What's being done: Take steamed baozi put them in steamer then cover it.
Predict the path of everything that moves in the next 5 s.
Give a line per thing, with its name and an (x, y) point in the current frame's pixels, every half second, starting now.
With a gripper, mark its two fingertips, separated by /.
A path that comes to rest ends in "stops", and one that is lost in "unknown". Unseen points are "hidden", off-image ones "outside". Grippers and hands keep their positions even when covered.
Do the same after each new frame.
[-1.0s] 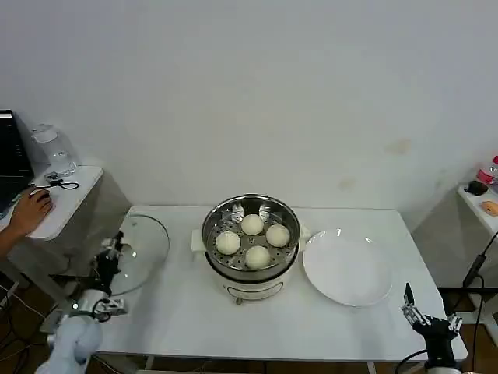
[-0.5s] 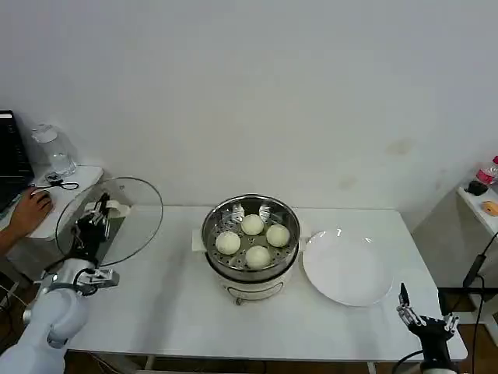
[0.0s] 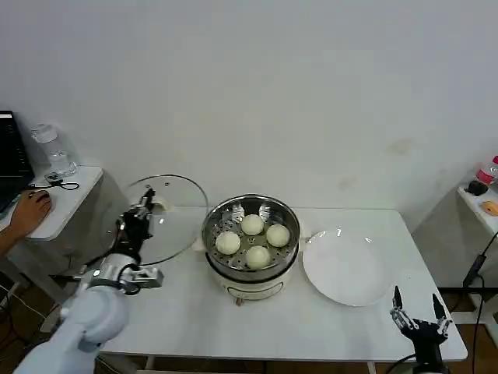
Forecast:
glass lid with white handle: (160, 220) (204, 225) (237, 226) (253, 228) (252, 230) stops
robot's left gripper: (149, 191)/(149, 191) (203, 198)/(203, 198) (242, 201)/(242, 201) (261, 203)/(261, 203) (265, 205)/(265, 205) (262, 206)/(262, 206) (261, 209)/(261, 209) (262, 198)/(263, 218) (253, 199)/(255, 219) (231, 197)/(239, 219) (192, 189)/(215, 209)

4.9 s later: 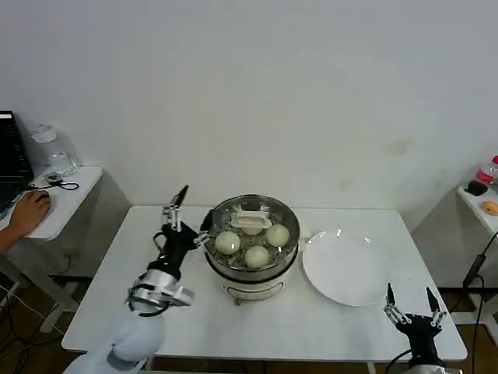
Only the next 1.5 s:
robot's left gripper: (202, 191)/(221, 212) (153, 191)/(186, 205) (122, 220)/(156, 227) (118, 247)/(151, 252)
robot's right gripper: (394, 282)/(427, 286) (393, 278)/(426, 282) (387, 276)/(419, 279) (384, 277)/(417, 279)

